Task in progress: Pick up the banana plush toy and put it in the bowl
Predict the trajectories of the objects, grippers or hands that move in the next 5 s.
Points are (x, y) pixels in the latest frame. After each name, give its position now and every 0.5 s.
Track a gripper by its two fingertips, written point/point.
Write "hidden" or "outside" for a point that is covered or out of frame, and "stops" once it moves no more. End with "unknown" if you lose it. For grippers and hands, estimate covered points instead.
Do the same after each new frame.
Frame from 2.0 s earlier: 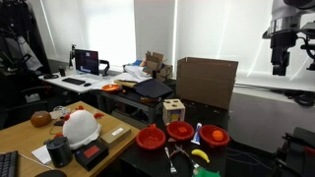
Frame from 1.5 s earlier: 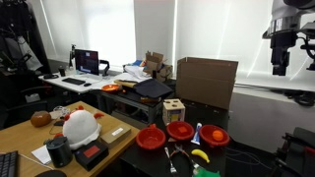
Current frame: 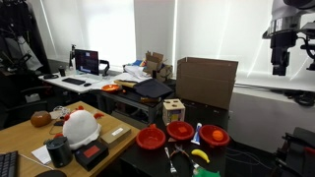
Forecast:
gripper: (281, 76)/(276, 75) (278, 75)/(272, 74) (260, 75)/(253, 76) (238, 81)/(230, 83) (222, 90)/(213, 92) (216, 104)/(208, 108) (213, 115)/(207, 122) (209, 124)/(203, 131) (211, 128)/(208, 136) stops

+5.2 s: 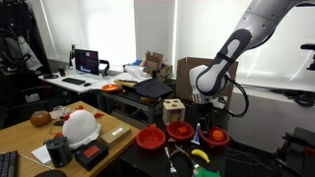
yellow banana plush toy: (201, 155) (201, 155) (201, 155) (201, 155) (200, 155) (199, 154) (199, 151) (200, 146) (196, 141) (188, 135) (190, 134)
gripper: (211, 129)/(207, 137) (203, 135)/(196, 142) (203, 148)/(194, 154) (206, 153)/(196, 159) (204, 156)/(197, 160) (200, 158)/(197, 160) (202, 150)/(199, 153) (202, 148)/(200, 151) (198, 142)/(197, 145) (186, 135)/(186, 138) (190, 135)/(189, 138)

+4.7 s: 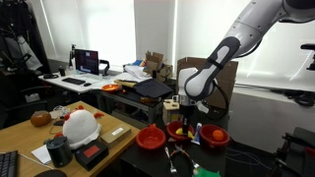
yellow banana plush toy: (185, 133) (194, 136) (204, 138) (210, 132) (215, 128) (210, 136) stops
gripper: (186, 134)/(185, 137) (195, 137)/(194, 140) (205, 140)/(203, 142) (213, 134)/(209, 136) (219, 128)/(215, 129) (221, 128)/(212, 130) (217, 129)/(206, 133) (218, 127)/(209, 131) (217, 109)/(207, 109) (216, 102)/(206, 100) (222, 94)/(211, 91)

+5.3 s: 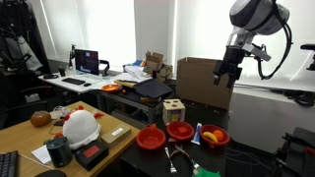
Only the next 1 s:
gripper: (228, 87)/(216, 84) (241, 72)/(231, 70) (249, 66)/(242, 67)

